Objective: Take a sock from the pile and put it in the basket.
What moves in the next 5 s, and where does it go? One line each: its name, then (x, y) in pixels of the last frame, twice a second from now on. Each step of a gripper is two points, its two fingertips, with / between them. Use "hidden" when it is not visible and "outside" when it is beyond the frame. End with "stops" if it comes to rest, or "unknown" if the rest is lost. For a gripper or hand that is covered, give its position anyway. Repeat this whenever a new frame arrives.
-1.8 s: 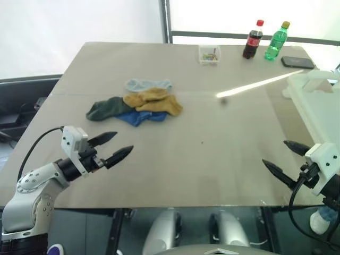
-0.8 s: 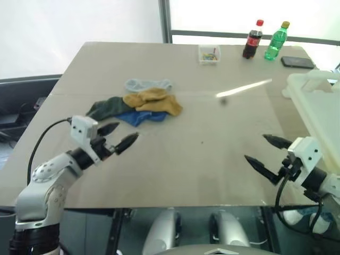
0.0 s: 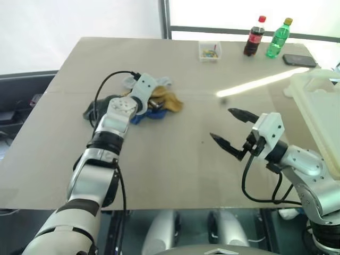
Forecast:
mustard yellow sock: (145, 96) (143, 95) (144, 95) (144, 95) (143, 95) (143, 96) (156, 111) (178, 136) (191, 155) (197, 161) (199, 160)
left gripper: (146, 96)/(163, 103) (148, 92)/(160, 97) (144, 94)/(159, 99) (144, 96)/(157, 100) (147, 96)/(154, 99) (150, 98)/(154, 100) (163, 115)/(166, 117) (184, 141)/(186, 143) (189, 151)/(194, 160) (175, 145)/(183, 156) (176, 151)/(179, 154)
right gripper: (228, 109)/(210, 133) (231, 110)/(211, 133) (229, 109)/(210, 134) (229, 111)/(211, 135) (230, 111)/(211, 135) (230, 109)/(211, 133) (228, 111)/(209, 135) (227, 118)/(209, 142) (227, 132)/(211, 156) (226, 143)/(213, 165) (225, 158)/(221, 165)

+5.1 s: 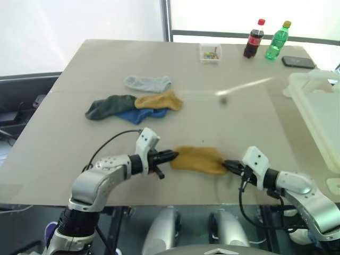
mustard yellow sock: (199, 160) (205, 161) (208, 162) (209, 163) (209, 163) stops
mustard yellow sock: (161, 100) (161, 100) (163, 100) (163, 100) (163, 100) (160, 100) (158, 100) (155, 103) (146, 99) (166, 106) (194, 119)
dark green sock: (109, 107) (109, 107) (112, 106) (113, 106) (112, 106) (110, 107) (109, 107) (108, 108) (96, 106) stops
dark blue sock: (141, 113) (141, 113) (143, 113) (144, 113) (143, 113) (141, 113) (140, 114) (138, 115) (129, 111) (131, 109) (132, 108)
left gripper: (177, 152)/(178, 154) (182, 154)/(185, 156) (142, 128)/(157, 135) (156, 111)/(171, 120) (167, 105)/(177, 112) (167, 104)/(173, 108) (167, 104)/(170, 106) (165, 106)/(168, 108) (162, 98)/(165, 100) (183, 106)/(185, 108) (211, 121)/(213, 123)
right gripper: (224, 161)/(223, 164) (232, 159)/(230, 164) (240, 135)/(230, 156) (234, 125)/(221, 149) (236, 121)/(220, 143) (240, 116)/(223, 139) (243, 114)/(225, 137) (242, 114)/(224, 137) (241, 114)/(224, 137) (240, 112)/(223, 135) (243, 115)/(225, 136)

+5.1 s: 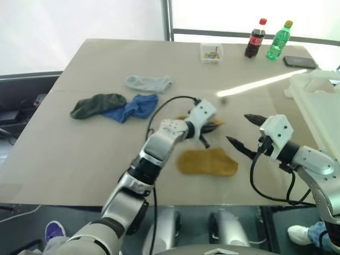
mustard yellow sock: (199, 122) (204, 125) (202, 126) (202, 125) (206, 131) (208, 150) (210, 159) (211, 160) stops
left gripper: (216, 124)/(218, 126) (210, 126)/(212, 128) (195, 125)/(197, 126) (186, 124)/(187, 125) (188, 127)/(190, 128) (187, 148)/(188, 150) (182, 151)/(194, 159) (176, 146)/(188, 155) (181, 148)/(190, 157) (181, 147)/(187, 155) (188, 151)/(195, 160)
right gripper: (244, 115)/(226, 136) (238, 122)/(224, 137) (227, 126)/(218, 134) (218, 130)/(215, 131) (224, 131)/(221, 134) (229, 150)/(224, 154) (232, 158)/(226, 162) (233, 153)/(223, 167) stops

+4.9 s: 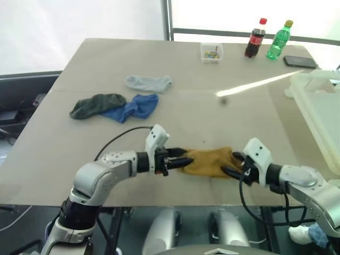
left gripper: (188, 151)/(194, 159) (188, 149)/(199, 163) (190, 151)/(198, 161) (191, 153)/(196, 159) (192, 155)/(194, 157) (187, 153)/(188, 155) (181, 151)/(182, 153) (184, 152)/(185, 154) (191, 153)/(192, 155) (197, 155)/(198, 156) (163, 111)/(172, 115)
right gripper: (232, 154)/(220, 168) (231, 152)/(220, 166) (232, 152)/(221, 165) (232, 152)/(222, 165) (233, 152)/(223, 165) (229, 154)/(221, 163) (225, 155)/(220, 161) (222, 156)/(219, 160) (219, 157)/(217, 159) (217, 160)/(215, 162) (218, 161)/(216, 164)

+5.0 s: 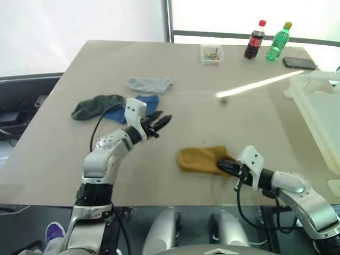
mustard yellow sock: (206, 161) (206, 161) (206, 161) (208, 161) (215, 160) (223, 160) (224, 161) (217, 171) (212, 173) (212, 161) (226, 142)
mustard yellow sock: (207, 159) (207, 159) (207, 159) (209, 160) (215, 159) (223, 158) (225, 159) (217, 170) (213, 171) (214, 160) (227, 140)
left gripper: (163, 111)/(172, 115) (160, 128)/(171, 138) (176, 157)/(178, 159) (196, 160)/(198, 162) (206, 158)/(207, 160) (215, 158)/(216, 160) (228, 155)/(229, 156) (242, 154)/(243, 155) (236, 144)/(237, 145) (213, 125)/(214, 126) (200, 119)/(201, 120)
right gripper: (218, 161)/(216, 164) (217, 154)/(216, 156) (219, 159)/(217, 161) (219, 159)/(217, 161) (219, 159)/(218, 161) (223, 160)/(222, 162) (226, 160)/(224, 163) (227, 171)/(226, 173) (225, 175)/(224, 177) (226, 171)/(224, 173) (241, 142)/(239, 145)

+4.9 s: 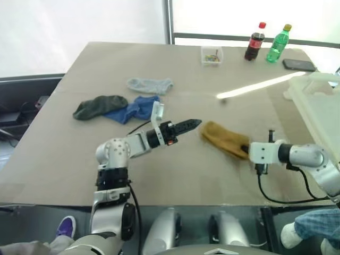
mustard yellow sock: (226, 141) (226, 144) (222, 153) (220, 157) (220, 157) (222, 157) (227, 157) (227, 157) (222, 157) (219, 157) (223, 157)
mustard yellow sock: (227, 140) (227, 143) (223, 152) (221, 156) (221, 156) (223, 156) (227, 155) stops
left gripper: (201, 120)/(202, 122) (195, 114)/(196, 116) (189, 113)/(190, 115) (187, 123)/(188, 124) (189, 138)/(190, 140) (203, 148)/(204, 150) (227, 151)/(228, 152) (228, 139)/(230, 141) (211, 138)/(213, 140) (201, 147)/(202, 149) (217, 148)/(216, 151)
right gripper: (242, 147)/(241, 148) (236, 124)/(232, 131) (210, 133)/(208, 136) (214, 135)/(212, 137) (230, 147)/(229, 149) (234, 156)/(233, 159) stops

